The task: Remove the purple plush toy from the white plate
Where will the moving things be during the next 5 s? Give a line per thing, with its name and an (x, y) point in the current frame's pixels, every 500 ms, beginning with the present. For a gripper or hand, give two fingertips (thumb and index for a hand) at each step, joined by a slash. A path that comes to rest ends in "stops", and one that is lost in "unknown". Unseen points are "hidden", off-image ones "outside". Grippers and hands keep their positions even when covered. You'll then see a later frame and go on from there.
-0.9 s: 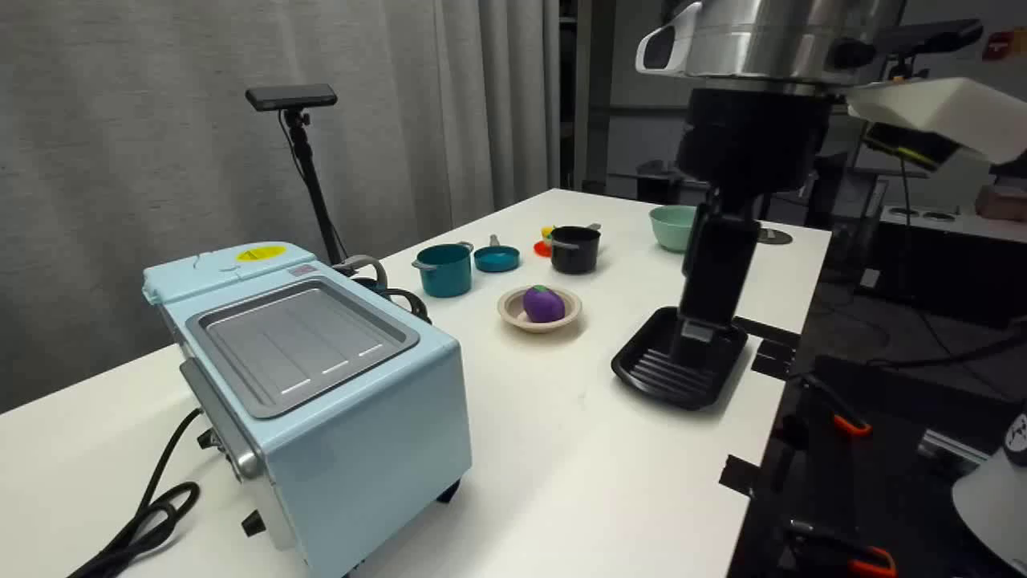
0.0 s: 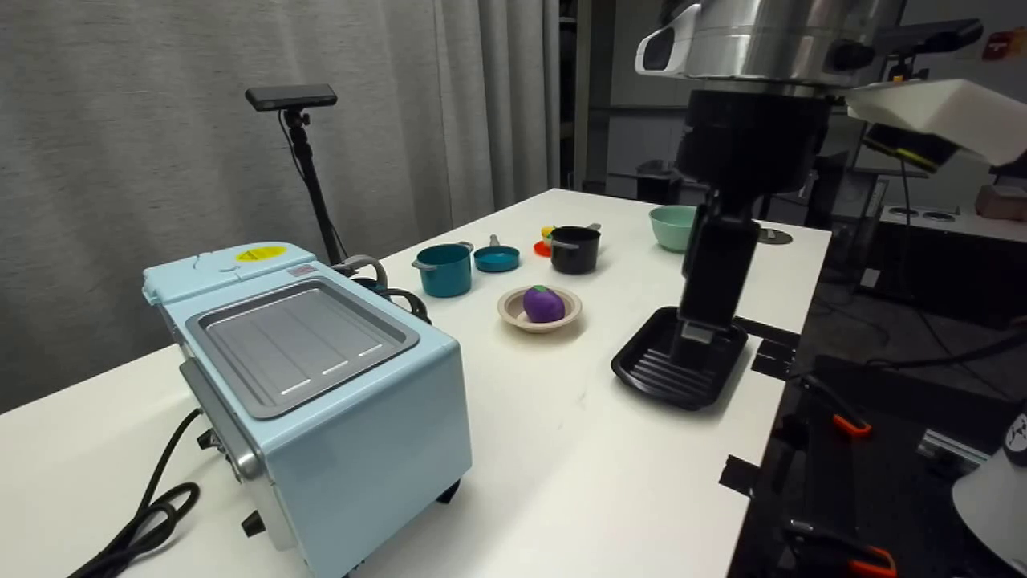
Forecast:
purple plush toy: (544, 305) (544, 305) (544, 305) (544, 305) (544, 305) (544, 305) (547, 305) (549, 305) (550, 302) (543, 284) (538, 240)
human hand: outside outside outside (1003, 202)/(972, 212) (982, 216)/(950, 227) (974, 232)/(937, 245) (985, 230)/(948, 250) (978, 231)/(941, 250) (983, 218)/(948, 235) (987, 210)/(953, 226) outside
gripper: (691, 305)/(684, 358) (681, 294)/(669, 338) (637, 243)/(612, 264) (582, 248)/(549, 263) (547, 277)/(512, 292) (545, 292)/(510, 307) (561, 301)/(526, 318) (566, 298)/(530, 315) (569, 308)/(542, 321) (553, 296)/(540, 301) (539, 247)/(529, 249)

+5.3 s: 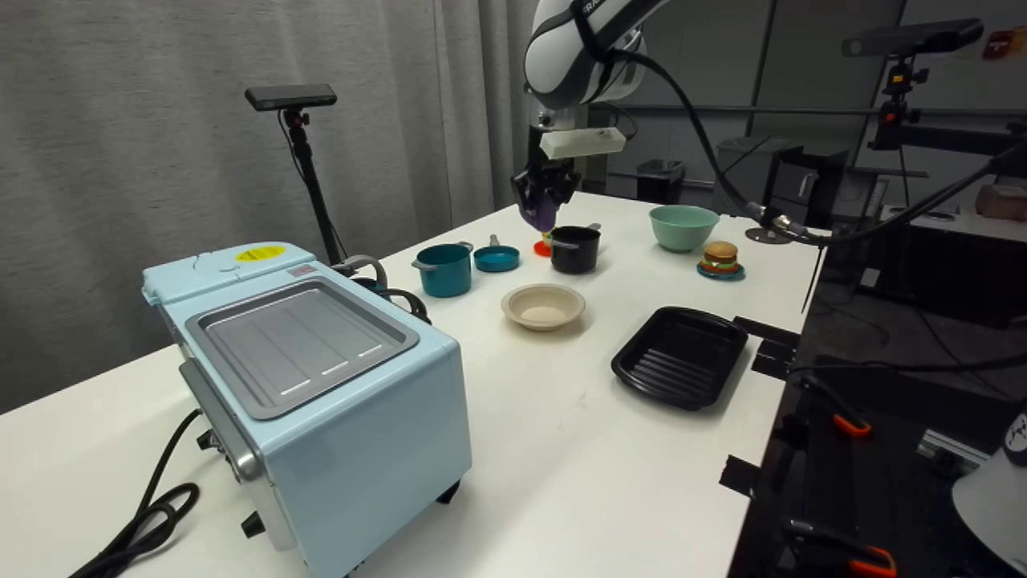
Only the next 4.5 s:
purple plush toy: (539, 212) (594, 217) (655, 246) (667, 266) (677, 284) stops
gripper: (548, 223)/(538, 225) (603, 227)/(593, 228) (664, 257)/(654, 258) (688, 290)/(679, 292) (693, 291)/(665, 296) (692, 264)/(653, 267) (693, 240)/(653, 241) stops

